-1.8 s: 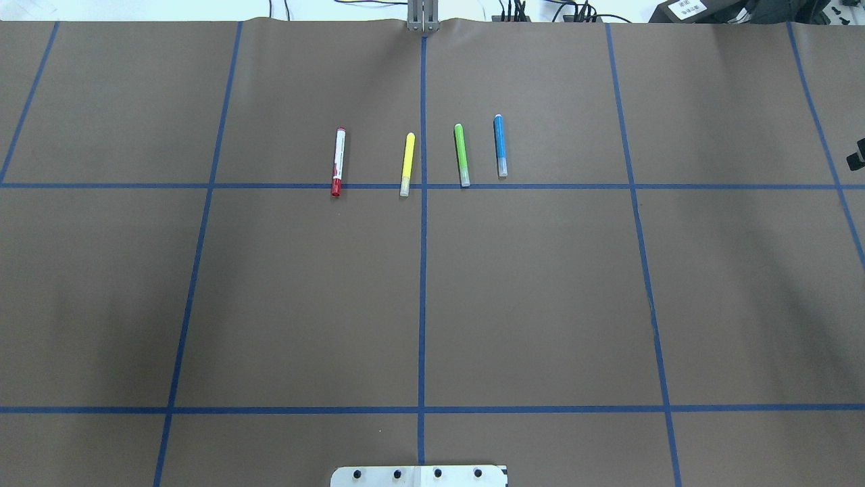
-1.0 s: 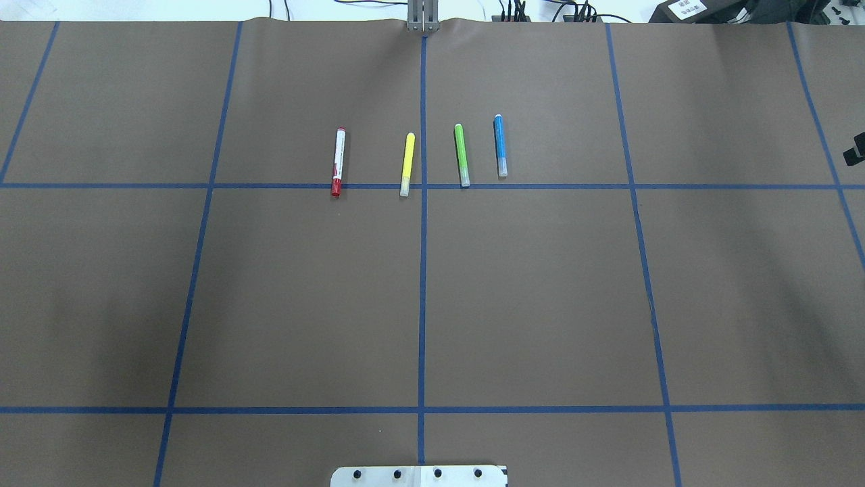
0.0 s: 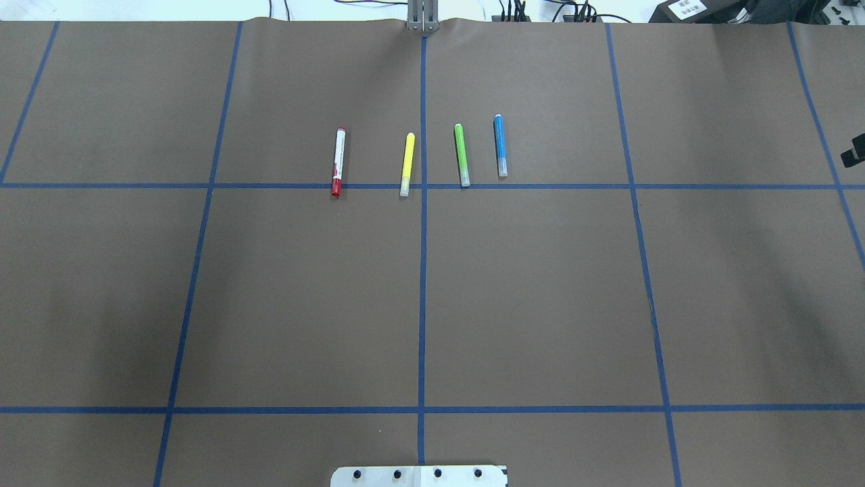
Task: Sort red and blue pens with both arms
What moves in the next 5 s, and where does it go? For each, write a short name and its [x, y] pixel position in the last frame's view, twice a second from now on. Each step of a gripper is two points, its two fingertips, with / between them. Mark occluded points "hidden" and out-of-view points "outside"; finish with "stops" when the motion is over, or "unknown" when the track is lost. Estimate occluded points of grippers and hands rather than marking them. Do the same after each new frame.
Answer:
robot's left gripper: outside outside outside outside outside/[14, 163] [95, 140]/[143, 141] [210, 151]/[256, 154] [275, 143]/[320, 148] [312, 152]/[354, 156] [331, 151]/[359, 155] [330, 150]/[355, 153]
robot's right gripper: [846, 162]/outside [813, 171]/outside [741, 176]/[791, 172] [680, 174]/[730, 171] [663, 172]/[714, 168] [663, 172]/[713, 168] [663, 172]/[713, 168] [658, 172]/[708, 168] [641, 166]/[690, 162] [629, 170]/[678, 167] [626, 171]/[674, 168]

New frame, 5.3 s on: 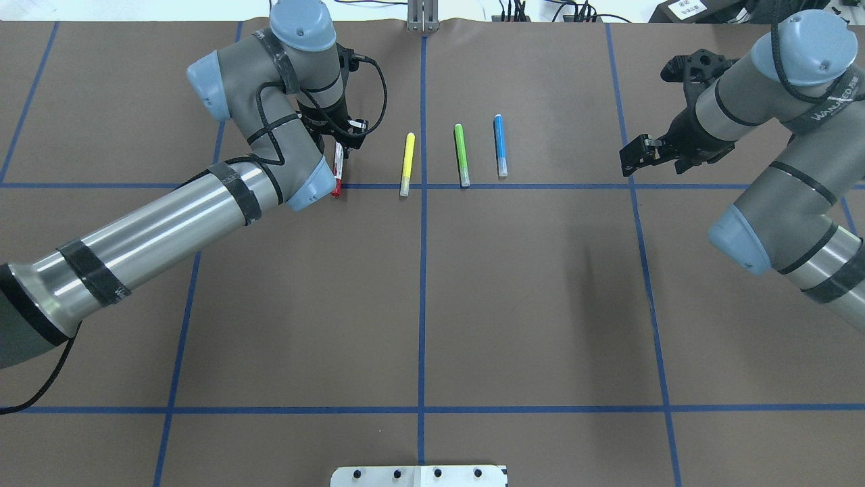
red and white pen: [338, 162] [338, 162] [338, 162] [331, 158] [293, 145] [190, 154] [60, 170] hidden hidden hidden hidden
robot's left gripper: [332, 151]/[355, 155] [336, 156]/[357, 160] [340, 160]/[354, 162] [342, 151]/[350, 152] [309, 142]/[317, 143] [198, 151]/[207, 151] [75, 166]/[84, 166] outside outside outside outside
robot's right gripper: [625, 171]/[674, 169] [626, 172]/[676, 170] [626, 173]/[675, 171] [617, 169]/[666, 167] [591, 158]/[639, 158] [580, 154]/[628, 154] [573, 149]/[621, 149] [560, 135]/[608, 136] [545, 131]/[593, 132] [527, 128]/[575, 132] [516, 127]/[562, 134]

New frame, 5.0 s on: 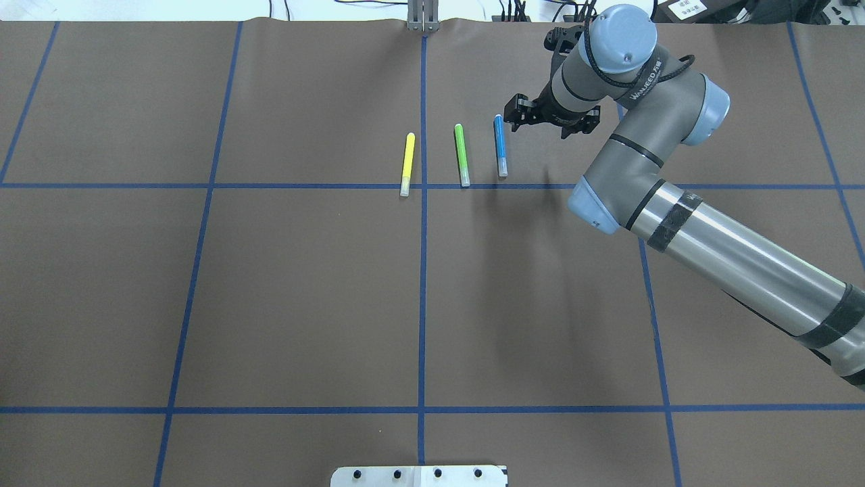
robot's right gripper: [516, 127]/[561, 134] [514, 126]/[559, 133] [513, 125]/[558, 132] [509, 126]/[554, 134] [507, 126]/[552, 135] [504, 128]/[549, 136] [500, 132]/[545, 140] [492, 134]/[537, 144] [486, 139]/[530, 149] stops

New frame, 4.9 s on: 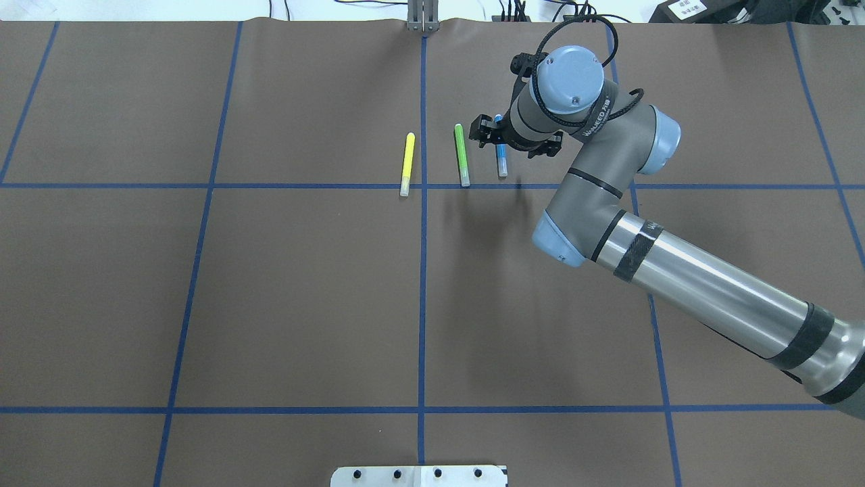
robot's right gripper: [484, 143]/[528, 153] [483, 144]/[528, 154] [483, 144]/[527, 154] [480, 143]/[525, 154] [480, 143]/[524, 154] [480, 143]/[525, 154] [480, 143]/[525, 154] [478, 143]/[522, 154] [485, 130]/[527, 142] [482, 124]/[520, 138] [485, 130]/[513, 139]

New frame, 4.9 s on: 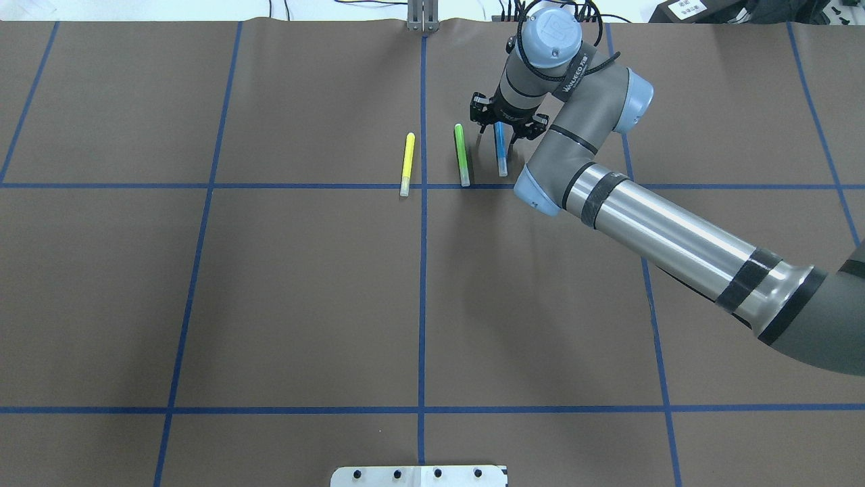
blue pen: [500, 145] [500, 145] [500, 145] [501, 142] [505, 133] [554, 133] [661, 168] [770, 216] hidden hidden hidden
robot's right gripper: [483, 129]/[515, 139] [492, 134]/[510, 139] [492, 135]/[510, 140] [494, 139]/[506, 141] [494, 132]/[502, 132] [540, 129]/[549, 130] [635, 148]/[644, 149] [787, 218]/[797, 219] outside outside outside

